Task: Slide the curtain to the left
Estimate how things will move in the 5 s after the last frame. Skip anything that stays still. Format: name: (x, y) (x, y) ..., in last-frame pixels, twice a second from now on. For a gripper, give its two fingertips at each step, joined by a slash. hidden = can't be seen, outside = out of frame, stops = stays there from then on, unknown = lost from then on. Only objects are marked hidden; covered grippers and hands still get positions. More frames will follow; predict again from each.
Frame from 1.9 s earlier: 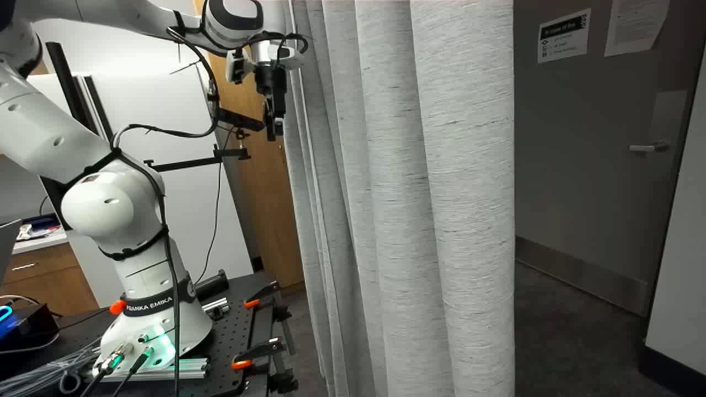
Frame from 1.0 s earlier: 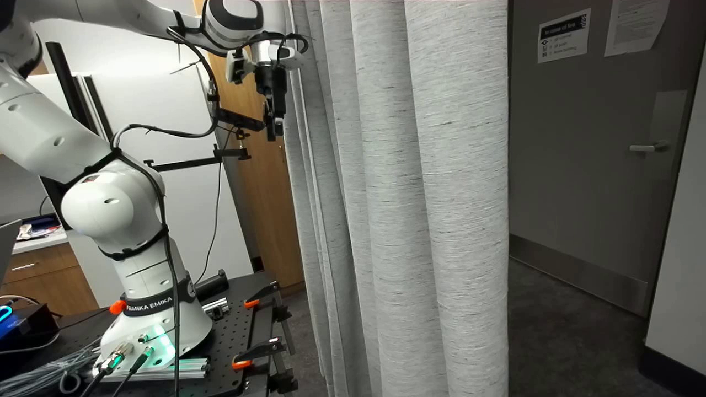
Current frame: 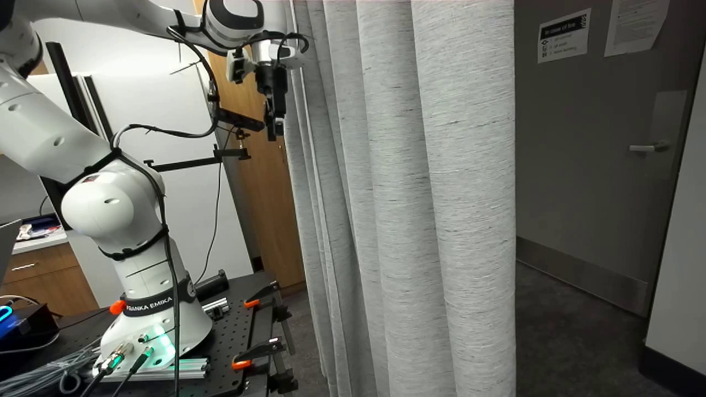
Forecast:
gripper: (280, 135)/(273, 140) (277, 135)/(277, 138) (259, 135)/(274, 135) (238, 132)/(264, 129) (236, 135)/(263, 132) (184, 157)/(241, 150) (171, 161)/(251, 153) (173, 158)/(252, 151) (269, 110)/(307, 115) (368, 50)/(374, 51) (399, 8)/(398, 9)

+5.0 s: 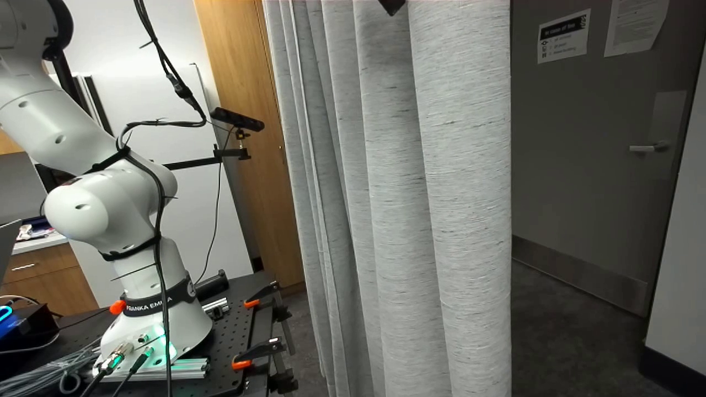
light grey curtain: (402, 192) (401, 192) (403, 192) (411, 192) (421, 192) (419, 192) (410, 193) (385, 199) (355, 200) (326, 200) (312, 198)
gripper: (399, 8)/(398, 9) (404, 1)/(396, 14) outside outside outside outside outside outside outside outside outside

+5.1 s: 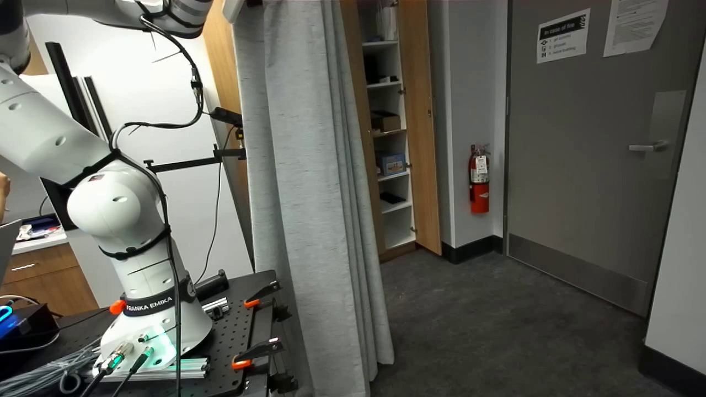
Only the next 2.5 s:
light grey curtain: (310, 197) (316, 199) (322, 201) (327, 201) (332, 201) (334, 201)
gripper: outside outside outside outside (308, 43)/(307, 44) (305, 76)/(300, 87)

